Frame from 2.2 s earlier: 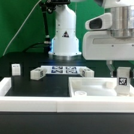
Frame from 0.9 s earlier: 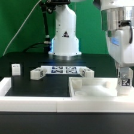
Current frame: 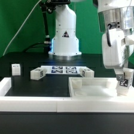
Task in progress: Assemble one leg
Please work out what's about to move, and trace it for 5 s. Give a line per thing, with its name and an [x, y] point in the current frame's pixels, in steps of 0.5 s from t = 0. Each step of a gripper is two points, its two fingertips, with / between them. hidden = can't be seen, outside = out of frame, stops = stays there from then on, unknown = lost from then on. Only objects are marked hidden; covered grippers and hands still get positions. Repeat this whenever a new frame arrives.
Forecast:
gripper: [124, 76]/[122, 79] [120, 75]/[125, 81] [116, 75]/outside [111, 77]/outside [117, 78]/[130, 79] [118, 78]/[128, 80] [121, 77]/[125, 80] [124, 77]/[122, 80] [125, 77]/[123, 80] [125, 76]/[123, 82] [117, 75]/[130, 81]

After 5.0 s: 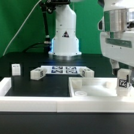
gripper: [117, 75]/[130, 81] [111, 75]/[133, 80] [113, 76]/outside [119, 77]/[131, 78] [118, 77]/[129, 79] [119, 76]/[125, 79] [122, 75]/[121, 78] [123, 75]/[122, 78] [122, 74]/[125, 81] [116, 74]/[132, 81] [114, 75]/outside

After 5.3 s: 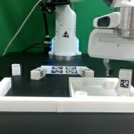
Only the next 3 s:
gripper: [113, 76]/outside [117, 76]/[133, 78] [119, 76]/[130, 78] [120, 76]/[127, 79] [122, 75]/[123, 78] [123, 75]/[123, 78] [123, 74]/[124, 80]

